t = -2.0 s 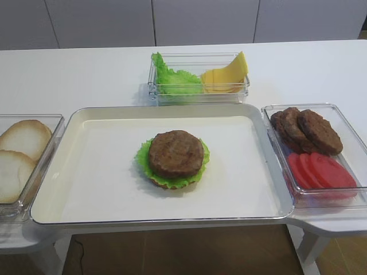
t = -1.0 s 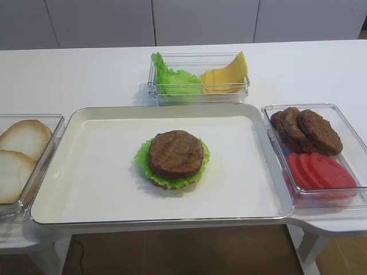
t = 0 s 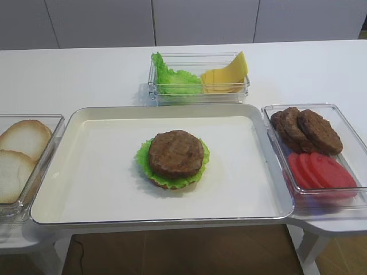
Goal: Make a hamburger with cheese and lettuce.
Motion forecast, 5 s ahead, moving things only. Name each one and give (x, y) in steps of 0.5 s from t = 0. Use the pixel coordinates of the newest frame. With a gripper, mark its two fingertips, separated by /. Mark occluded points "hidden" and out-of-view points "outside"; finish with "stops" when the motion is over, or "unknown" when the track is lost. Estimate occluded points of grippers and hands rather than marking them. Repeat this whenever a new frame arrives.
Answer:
yellow cheese slice: (233, 72) (233, 72) (233, 72) (233, 72) (233, 72) (234, 73) (235, 72) (236, 70) (242, 59) (247, 46) (248, 37)
robot's right gripper: outside outside outside/(357, 1) (255, 20)/(278, 24) (241, 51)/(259, 55) (238, 57)/(247, 60) (240, 57)/(244, 59) (241, 57)/(243, 57) (244, 41)/(246, 41) (250, 5)/(251, 5) outside

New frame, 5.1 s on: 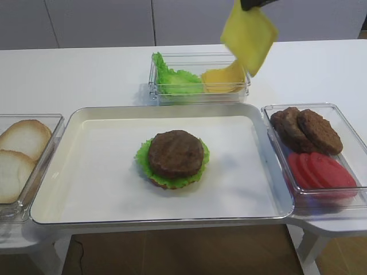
yellow cheese slice: (249, 36) (172, 99) (138, 152) (151, 152) (164, 152) (177, 152) (172, 156) (169, 157) (170, 156) stops
robot's right gripper: (242, 4)/(244, 4) (158, 66)/(160, 66) (124, 121)/(126, 121) (159, 120)/(160, 119) (169, 120)/(171, 119) (179, 124)/(180, 123) (168, 128)/(170, 128) (162, 130)/(164, 130) (169, 126)/(172, 125) (168, 134)/(194, 122) (206, 109)/(235, 94)

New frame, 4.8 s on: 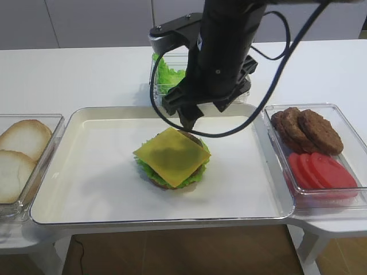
robot's right gripper: (188, 125)/(216, 109) (278, 80)/(312, 71) (357, 55)/outside outside outside stops

